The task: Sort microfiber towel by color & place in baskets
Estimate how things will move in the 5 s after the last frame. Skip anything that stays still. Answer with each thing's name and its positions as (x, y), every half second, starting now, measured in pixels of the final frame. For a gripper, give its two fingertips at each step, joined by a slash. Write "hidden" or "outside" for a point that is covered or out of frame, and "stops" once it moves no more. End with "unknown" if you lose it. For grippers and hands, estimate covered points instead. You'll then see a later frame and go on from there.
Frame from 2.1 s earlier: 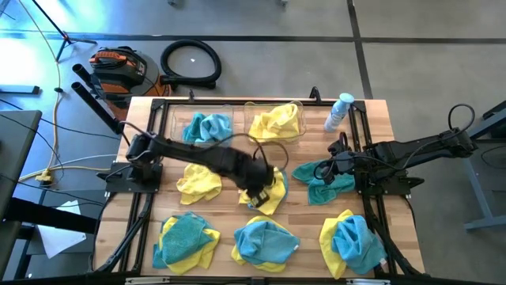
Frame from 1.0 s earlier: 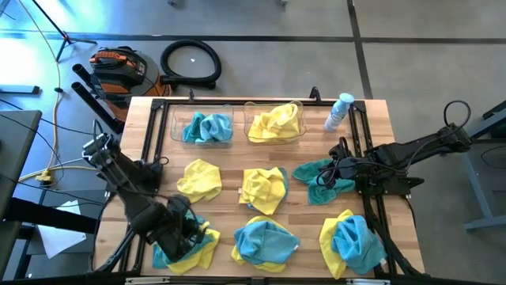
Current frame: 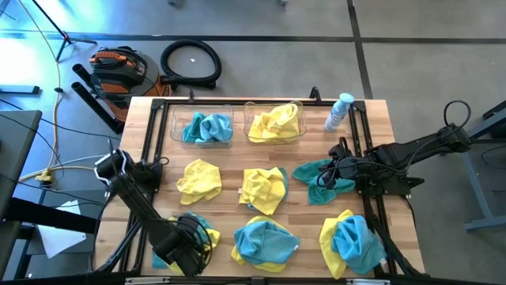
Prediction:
teal microfiber towel: (184, 241) (195, 203) (209, 134) (198, 123) (198, 129) stops
robot's left gripper: (187, 243)/(188, 243) (199, 187)/(199, 187) (194, 114)/(194, 114) (188, 109)/(188, 109) (196, 123)/(196, 123) (195, 130)/(199, 131) (190, 124)/(195, 125) (202, 139)/(207, 140) (214, 171)/(218, 176) (211, 177)/(213, 183) (206, 178)/(208, 183)
robot's right gripper: (318, 169)/(318, 169) (318, 169)/(318, 169) (318, 162)/(318, 162) (320, 153)/(320, 153) (320, 151)/(320, 151) (318, 152)/(319, 152) (318, 154)/(318, 154) (317, 163)/(317, 163) (318, 172)/(318, 172) (339, 196)/(339, 196) (356, 228)/(365, 226)

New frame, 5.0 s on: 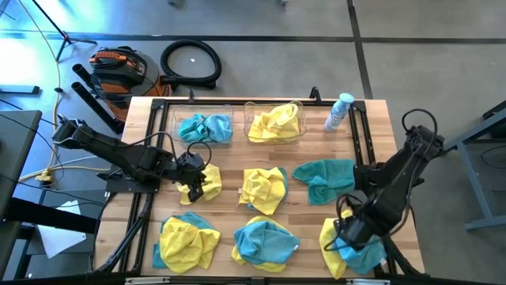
blue microfiber towel: (358, 244) (358, 244) (357, 245) (348, 249) (301, 202) (255, 155) (208, 108) (209, 122) stops
robot's left gripper: (206, 178)/(208, 183) (207, 175)/(208, 180) (204, 171)/(205, 176) (202, 170)/(203, 175) (196, 168)/(197, 173) (193, 169)/(194, 173) (194, 163)/(195, 167) (193, 153)/(196, 158) stops
robot's right gripper: (356, 228)/(365, 226) (355, 248)/(368, 244) (354, 248)/(355, 247) (327, 221)/(327, 221) (303, 166)/(303, 166) (251, 102)/(251, 102) (211, 88)/(211, 88) (208, 112)/(208, 112) (213, 123)/(214, 122) (225, 119)/(230, 115) (234, 139)/(234, 139)

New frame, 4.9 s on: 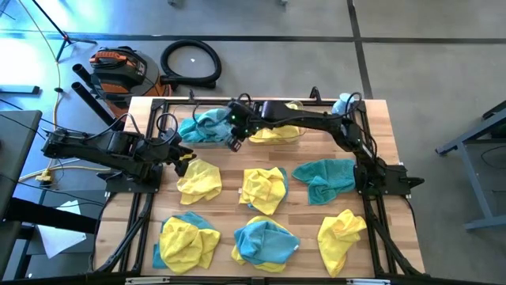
yellow microfiber towel: (263, 189) (263, 189) (263, 189) (263, 189) (263, 189) (263, 189) (263, 189) (263, 189) (262, 192) (259, 177) (263, 138)
robot's left gripper: (193, 151)/(196, 155) (202, 142)/(206, 145) (211, 125)/(216, 126) (211, 135)/(216, 136) (207, 120)/(212, 120) (200, 130)/(205, 132) (195, 143)/(199, 147) (189, 158)/(192, 162) stops
robot's right gripper: (233, 135)/(234, 134) (270, 139)/(270, 139) (302, 135)/(302, 135) (306, 139)/(306, 139) (306, 139)/(306, 139) (298, 144)/(298, 144) (281, 161)/(281, 161) (264, 179)/(270, 175) (261, 187)/(265, 184) (260, 152)/(261, 152) (263, 83)/(263, 83)

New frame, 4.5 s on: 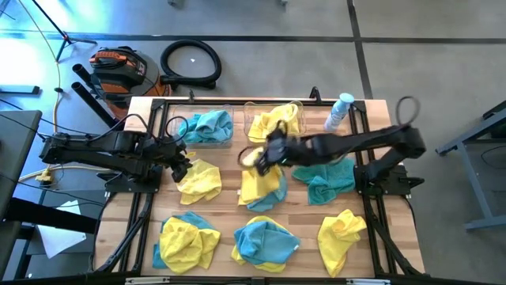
yellow microfiber towel: (259, 177) (263, 138) (268, 100) (258, 90) (264, 98) (277, 105) (267, 110) (261, 116) (264, 121) (266, 124) (267, 124)
robot's left gripper: (189, 161)/(192, 165) (189, 158)/(192, 162) (189, 152)/(192, 155) (188, 148)/(192, 151) stops
robot's right gripper: (260, 152)/(261, 152) (263, 83)/(263, 83) (269, 57)/(269, 57) (266, 54)/(266, 54) (277, 76)/(277, 76) (297, 77)/(297, 77) (268, 96)/(268, 96) (268, 102)/(268, 102) (262, 119)/(262, 119) (254, 124)/(254, 124) (257, 123)/(261, 119)

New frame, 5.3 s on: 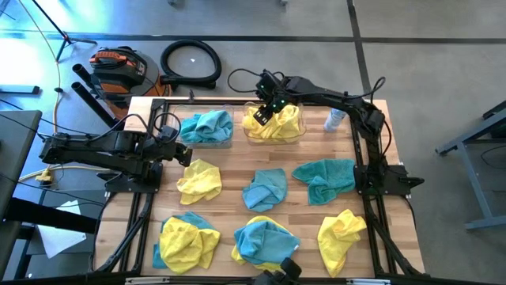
robot's left gripper: (187, 148)/(192, 150) (187, 147)/(192, 149) (187, 147)/(192, 150) (188, 149)/(192, 152) (188, 149)/(192, 152) (188, 152)/(192, 155) (203, 170)/(205, 171) (226, 174)/(227, 175) (258, 178)/(260, 179) (267, 190)/(270, 192) (261, 197)/(262, 198)
robot's right gripper: (262, 115)/(267, 110) (266, 130)/(270, 126) (265, 120)/(269, 116) (273, 121)/(278, 118) (290, 155)/(292, 154) (307, 181)/(307, 181) (326, 194)/(326, 194) (336, 189)/(336, 189) (332, 184)/(332, 184) stops

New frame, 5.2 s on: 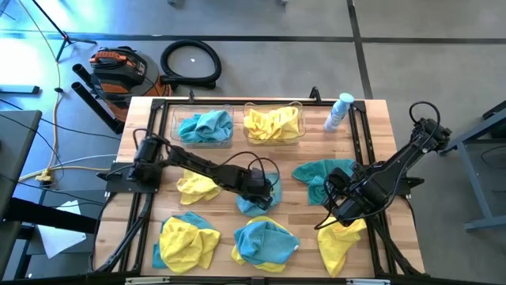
light blue microfiber towel: (260, 195) (244, 171) (208, 119) (191, 123) (195, 133) (198, 132) stops
robot's left gripper: (258, 195)/(258, 195) (237, 155)/(237, 155) (195, 101)/(195, 101) (176, 100)/(176, 100) (193, 123)/(193, 123) (199, 127)/(201, 127) (191, 113)/(196, 115) (188, 119)/(194, 119) (198, 132)/(203, 133) (201, 137)/(206, 138) (200, 129)/(205, 129)
robot's right gripper: (329, 182)/(329, 182) (324, 181)/(324, 181) (319, 170)/(319, 170) (315, 160)/(315, 160) (311, 157)/(311, 157) stops

